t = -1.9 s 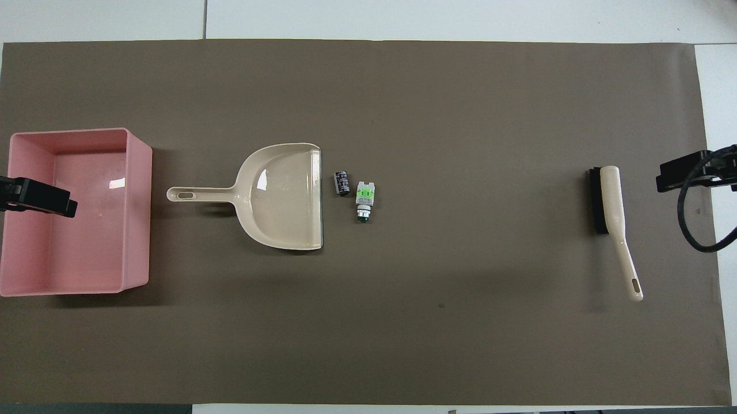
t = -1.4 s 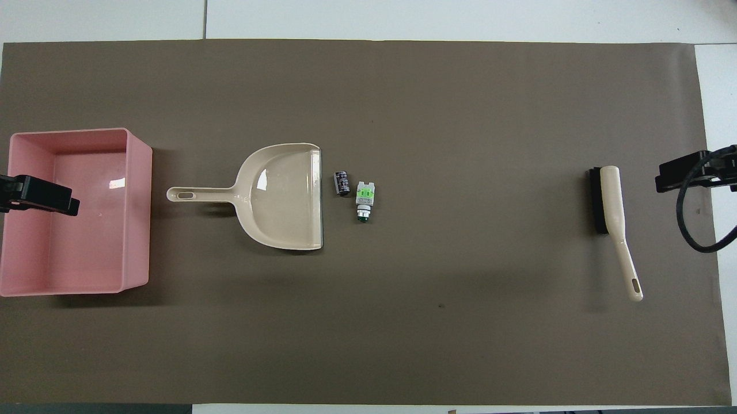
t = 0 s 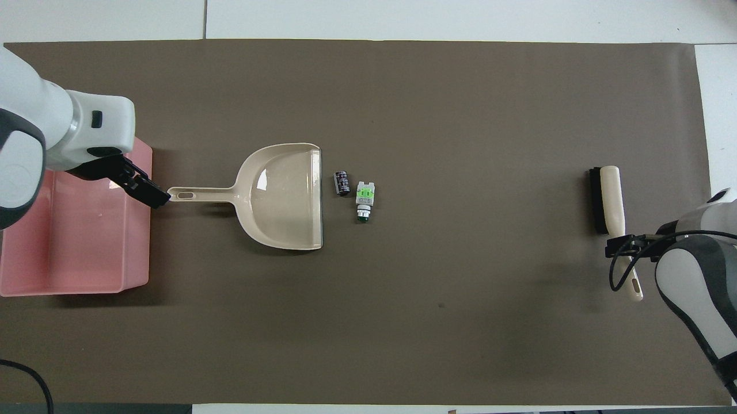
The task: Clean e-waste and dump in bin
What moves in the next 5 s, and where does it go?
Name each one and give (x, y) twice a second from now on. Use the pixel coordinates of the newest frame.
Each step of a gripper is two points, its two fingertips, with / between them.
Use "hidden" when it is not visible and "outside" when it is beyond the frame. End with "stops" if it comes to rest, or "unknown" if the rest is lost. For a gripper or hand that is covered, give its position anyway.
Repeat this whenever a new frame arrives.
beige hand brush with black bristles: (614, 223) (614, 223) (614, 223) (606, 219) (547, 208) (477, 206) (404, 208) (372, 215) (338, 224) (310, 227) (316, 223)
black capacitor: (342, 183) (342, 183) (342, 183) (342, 183) (342, 183) (342, 183) (342, 183) (342, 183) (312, 179) (280, 178) (269, 177)
white and green push-button switch: (365, 200) (365, 200) (365, 200) (365, 200) (365, 200) (365, 200) (365, 200) hidden (307, 192) (293, 190) (286, 189)
robot's left gripper: (154, 194)/(117, 164) (201, 206)/(178, 168) (210, 208)/(197, 168) (225, 212)/(218, 172) (223, 213)/(216, 174) (221, 203)/(220, 187) (221, 200)/(221, 185) (224, 204)/(225, 189) stops
robot's right gripper: (651, 256)/(608, 252) (644, 259)/(603, 256) (629, 260)/(609, 259) (619, 257)/(607, 256) (562, 245)/(549, 246) (492, 245)/(479, 244) (416, 254)/(404, 252) (390, 263)/(378, 262) (349, 263)/(337, 262) (301, 268)/(289, 266) (314, 266)/(302, 264)

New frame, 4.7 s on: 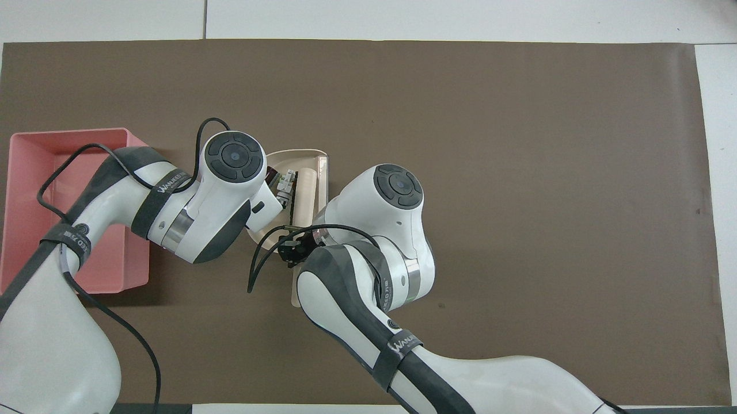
beige dustpan: (276, 202) (277, 201) (282, 193) (226, 171) (124, 156) (40, 162) (0, 172) (0, 180) (0, 184) (0, 182) (0, 173)
beige hand brush with black bristles: (302, 227) (340, 216) (452, 184) (558, 179) (617, 198) (624, 214) (618, 221) stops
black capacitor: (272, 178) (269, 176) (273, 170) (220, 150) (124, 134) hidden hidden hidden (17, 183) (87, 225) (117, 246)
white and green push-button switch: (284, 189) (288, 187) (292, 178) (234, 159) (133, 145) (46, 148) hidden hidden (48, 187) (96, 205) (116, 212)
robot's left gripper: (225, 206)/(226, 191) (227, 208)/(228, 193) (237, 207)/(237, 192) (183, 186)/(184, 170) (68, 172)/(69, 154) outside outside outside outside outside outside
robot's right gripper: (303, 266)/(291, 264) (335, 261)/(322, 260) (455, 227)/(441, 225) (581, 217)/(567, 216) (641, 238)/(629, 238) (632, 253)/(620, 252) (628, 258)/(617, 258) (629, 261)/(614, 260) (667, 233)/(622, 233) (714, 187)/(658, 190) outside/(677, 169)

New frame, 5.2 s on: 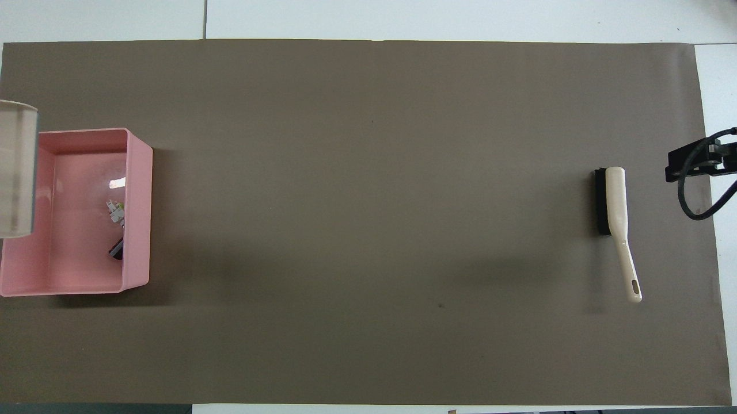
beige dustpan: (0, 168) (65, 172) (164, 188) (257, 201) (265, 201) stops
black capacitor: (119, 248) (109, 238) hidden (99, 231) (114, 242) (116, 245) (103, 233) (108, 234) (116, 242) (110, 235) (106, 231)
robot's left gripper: outside outside (135, 187)/(138, 170) (200, 198)/(203, 182) (213, 197)/(215, 183) (213, 199)/(217, 170) (191, 200)/(195, 155) (150, 207)/(145, 161) (81, 225)/(64, 182) (80, 231)/(38, 206) (73, 194)/(14, 196)
robot's right gripper: outside/(670, 174) (733, 176)/(664, 174) (726, 176)/(658, 174) (732, 177)/(663, 175) (736, 178)/(668, 175) (735, 180)/(666, 178) (734, 182)/(665, 180) (727, 176)/(658, 173) stops

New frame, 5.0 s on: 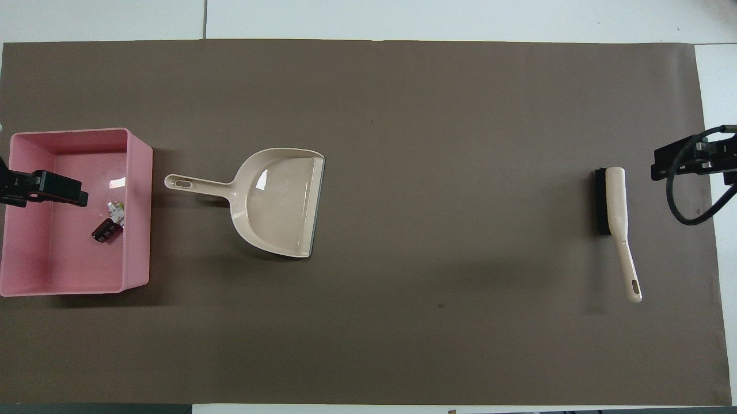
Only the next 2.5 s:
robot's left gripper: (77, 198)/(19, 199) (46, 175)/outside (44, 176)/outside (47, 180)/outside (44, 182)/outside (36, 188)/outside

